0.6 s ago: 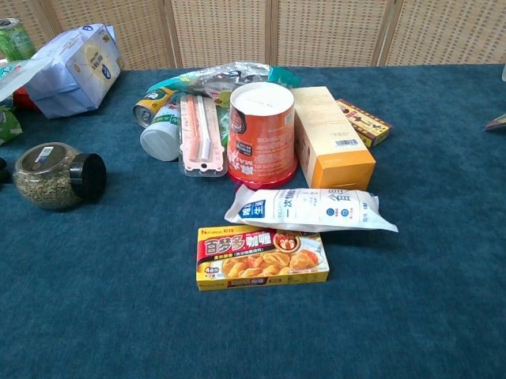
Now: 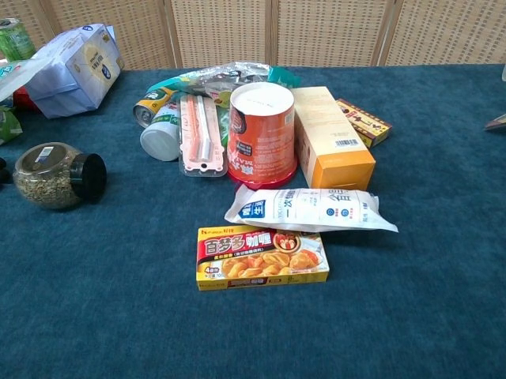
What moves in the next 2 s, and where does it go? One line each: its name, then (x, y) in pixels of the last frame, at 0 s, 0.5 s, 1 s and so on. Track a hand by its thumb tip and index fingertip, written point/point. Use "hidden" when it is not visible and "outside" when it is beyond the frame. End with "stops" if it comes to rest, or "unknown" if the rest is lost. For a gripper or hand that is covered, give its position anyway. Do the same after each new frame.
silver and teal foil bag: (227, 82) (227, 82) (228, 82) (230, 81) (237, 84)
robot hand: outside (97, 88)/(127, 21) (130, 92)/(160, 27) (186, 99)/(214, 35) (213, 103)/(239, 56)

